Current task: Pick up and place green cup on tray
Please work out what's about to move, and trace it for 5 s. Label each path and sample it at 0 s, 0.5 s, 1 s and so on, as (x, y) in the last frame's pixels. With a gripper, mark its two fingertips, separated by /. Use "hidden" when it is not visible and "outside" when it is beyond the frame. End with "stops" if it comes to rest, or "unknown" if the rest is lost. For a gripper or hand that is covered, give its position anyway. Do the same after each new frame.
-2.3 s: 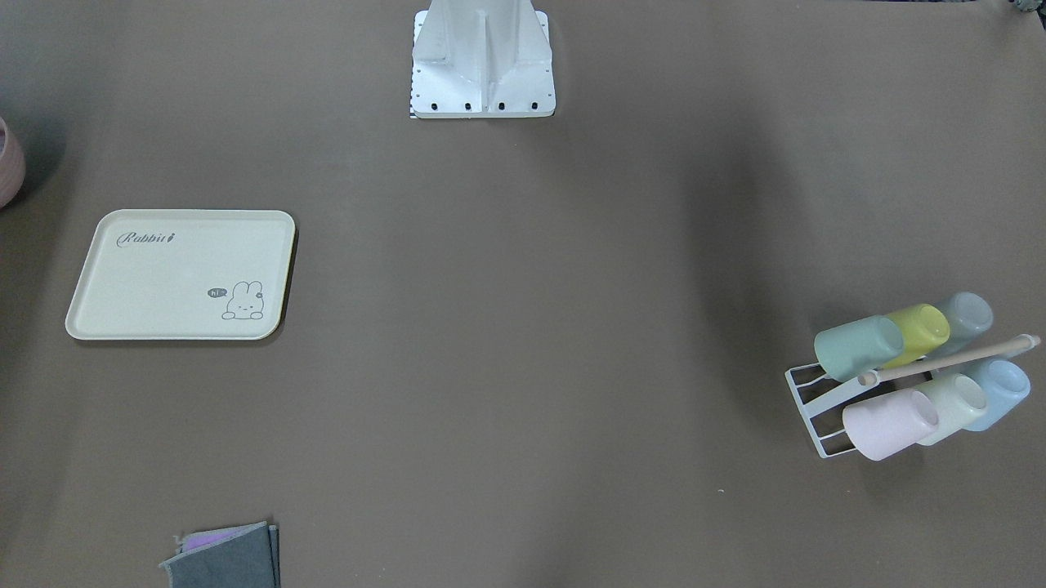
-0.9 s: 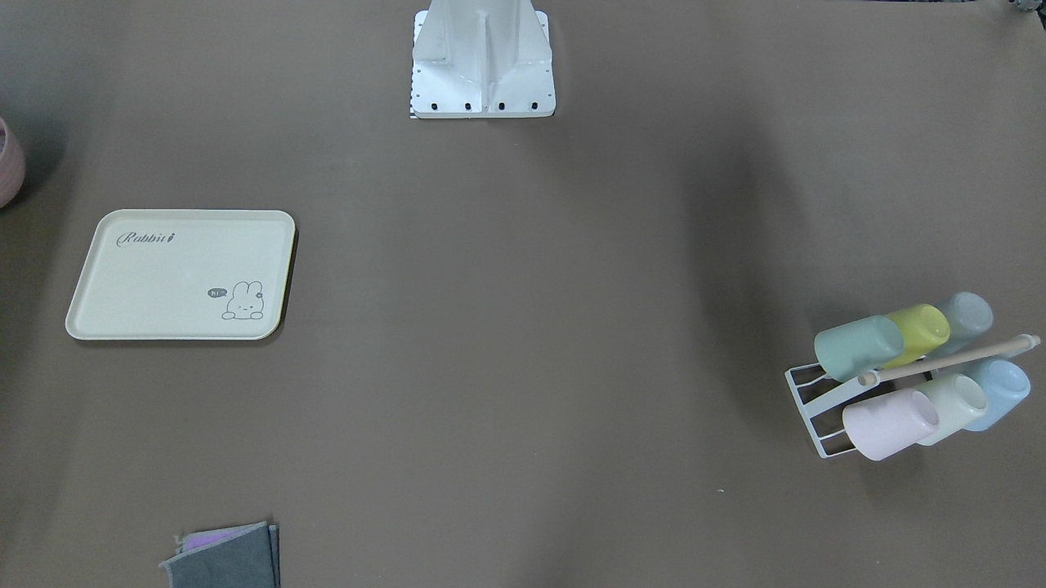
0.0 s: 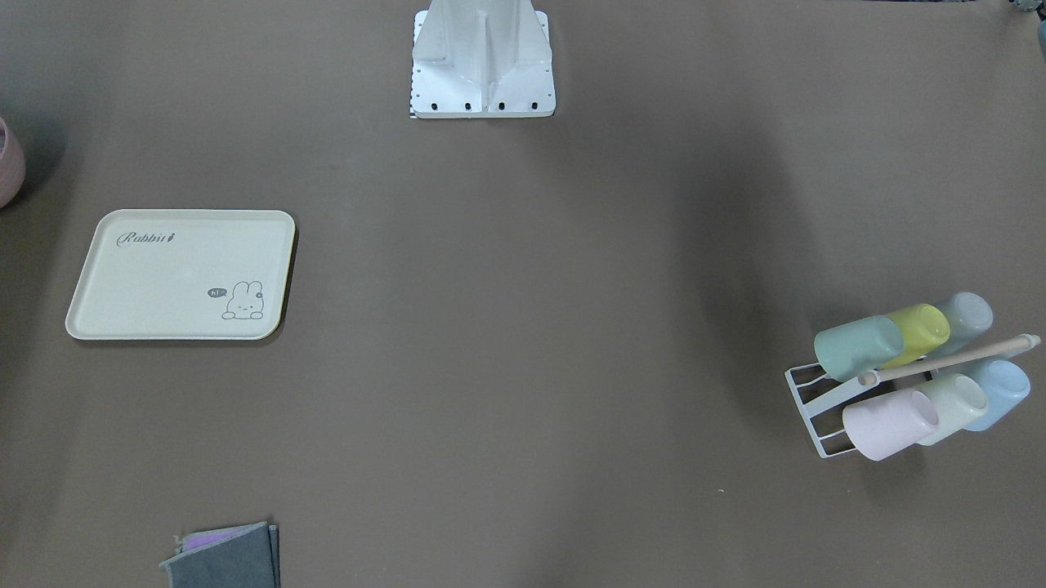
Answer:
robot's left gripper: outside outside outside outside/(1021, 281) outside/(1014, 296) (1031, 329)/(981, 304) (963, 328)/(944, 306) (904, 326)/(910, 304) (837, 313)/(861, 296) (834, 319)/(860, 302) (832, 328)/(857, 312)
robot's right gripper: outside outside outside outside outside outside (48, 244)/outside (67, 282)/(3, 287) (82, 295)/(21, 297) (87, 301)/(35, 302) (89, 301)/(47, 302)

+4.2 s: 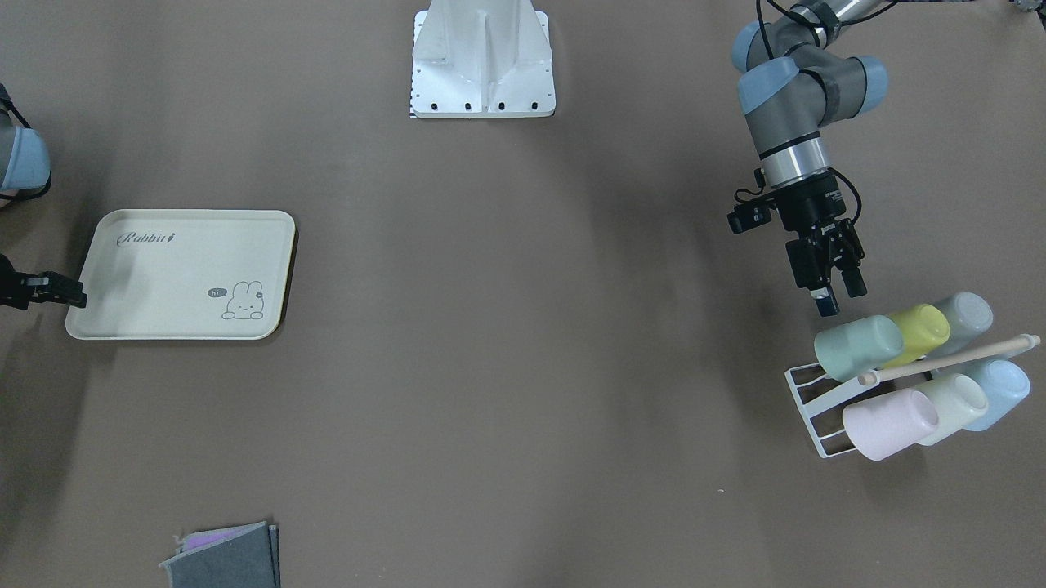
cream rabbit tray: (181, 274) (181, 274) (181, 274) (181, 274) (184, 274) (198, 274) (211, 274) (245, 291) (292, 317) (338, 322) (384, 324)
robot's left gripper: (832, 314)/(858, 297) (834, 324)/(860, 307) (829, 330)/(854, 314) (825, 333)/(850, 317) (830, 336)/(856, 319) (837, 341)/(862, 325) (835, 350)/(862, 333) (841, 356)/(868, 338) (857, 366)/(881, 348) (849, 376)/(874, 357) (849, 378)/(874, 358)
robot's right gripper: (84, 299)/(27, 300) (88, 301)/(40, 302) (89, 301)/(52, 302) (84, 303)/(68, 303) (83, 303)/(73, 304) (88, 299)/(86, 299) (96, 294)/(93, 294) (115, 307)/(113, 307) (165, 325)/(162, 325) (235, 324)/(233, 324) (279, 316)/(277, 317)

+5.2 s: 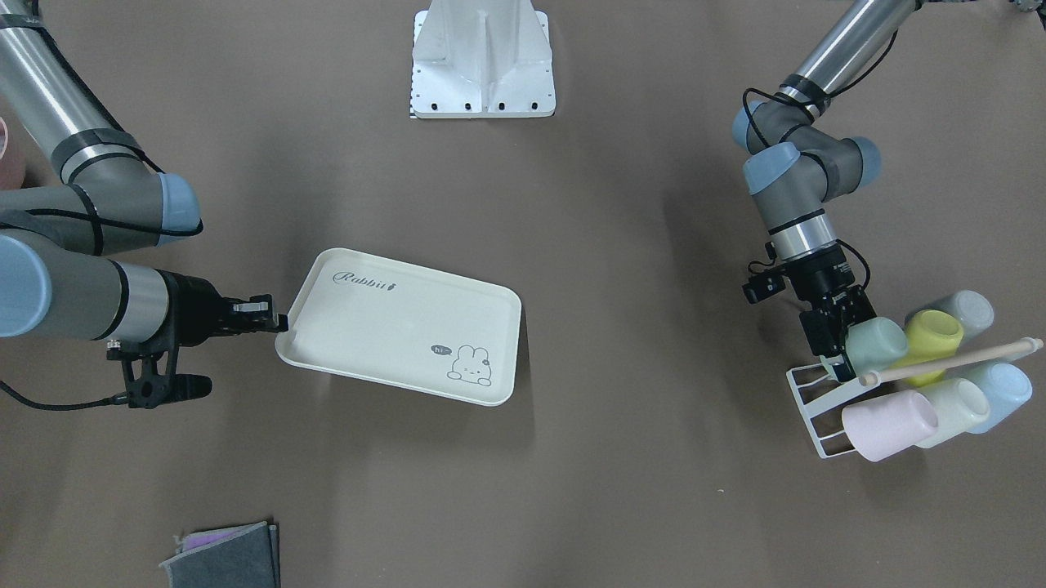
cream rabbit tray: (404, 325) (435, 316) (466, 307) (488, 301) stops
green cup: (866, 348) (866, 349) (865, 350) (867, 349) (872, 345) (881, 332) (889, 318) (896, 305) (876, 294) (848, 280) (808, 265)
robot's left gripper: (848, 378)/(874, 359) (845, 384)/(867, 368) (844, 385)/(866, 369) (851, 382)/(873, 369) (853, 377)/(878, 366) (858, 372)/(887, 361) (868, 360)/(899, 350) (875, 335)/(909, 327) (858, 316)/(892, 312) (822, 315)/(849, 316) (779, 285)/(796, 294)
robot's right gripper: (290, 323)/(288, 323) (335, 330)/(333, 330) (368, 330)/(366, 330) (390, 325)/(388, 325) (393, 330)/(392, 331) (370, 326)/(332, 335) (239, 330)/(177, 338) (58, 305)/outside outside outside outside

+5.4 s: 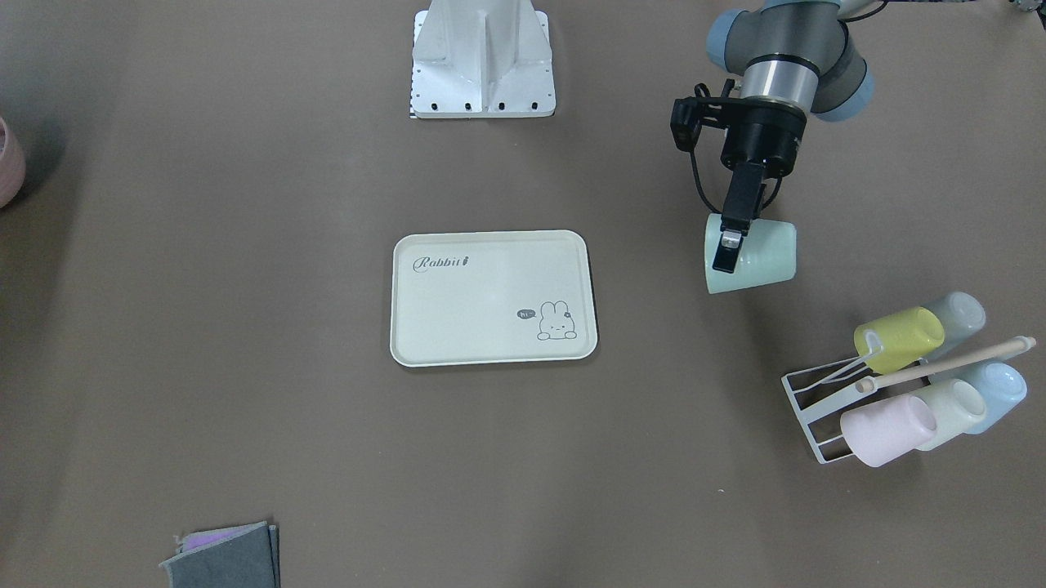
green cup: (750, 253) (675, 241) (608, 235) (559, 244) (526, 265) (494, 287) (478, 292) (481, 280) (483, 269) stops
robot's left gripper: (722, 270)/(723, 279) (649, 255)/(632, 255) (597, 251)/(572, 236) (548, 272)/(519, 245) (514, 298)/(484, 269) (489, 323)/(461, 294) (471, 315)/(448, 285) (459, 291)/(439, 259) (477, 285)/(456, 253) (478, 290)/(458, 257) (480, 295)/(459, 263)

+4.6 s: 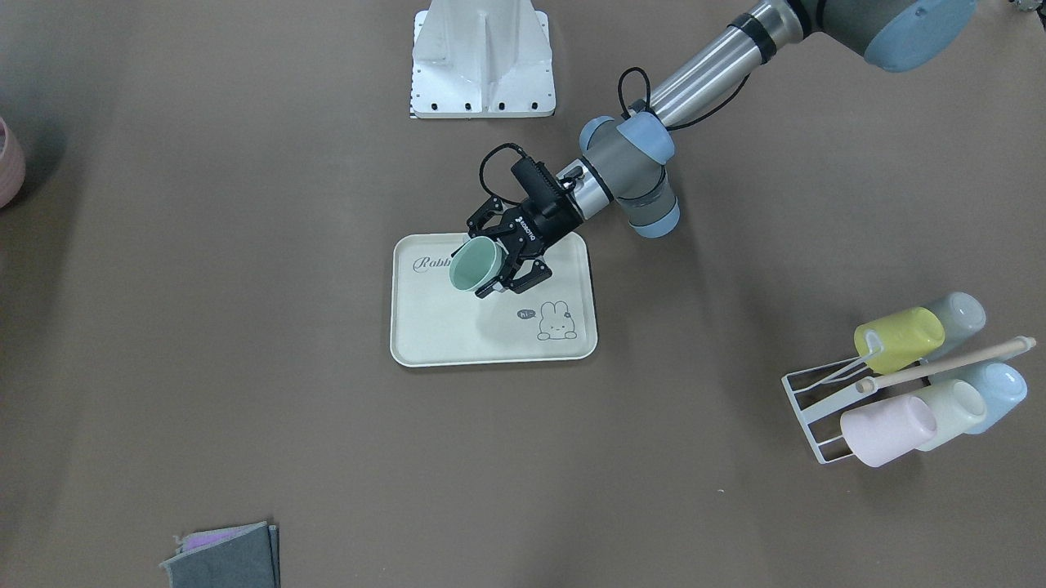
green cup: (479, 266) (483, 271) (486, 276) (495, 278) (510, 274) (520, 271) stops
robot's left gripper: (477, 290)/(457, 257) (481, 297)/(461, 265) (483, 299)/(462, 267) (506, 303)/(477, 260) (538, 295)/(508, 252) (530, 269)/(499, 223) (556, 299)/(514, 256) (665, 352)/(611, 322) (856, 389)/(784, 356) outside/(1006, 332) outside

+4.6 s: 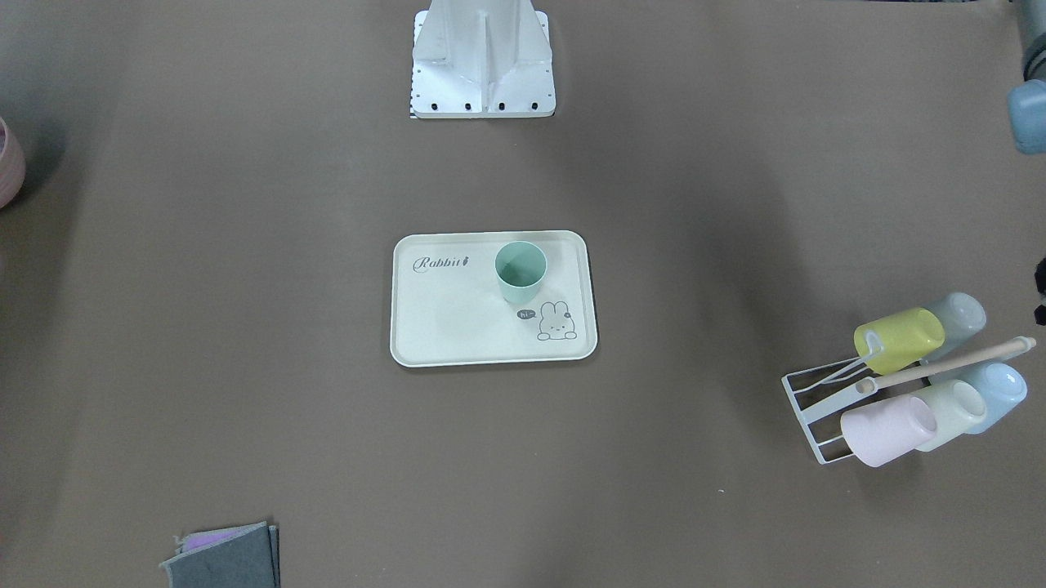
robot's left gripper: outside/(1037, 318) outside outside outside outside stops

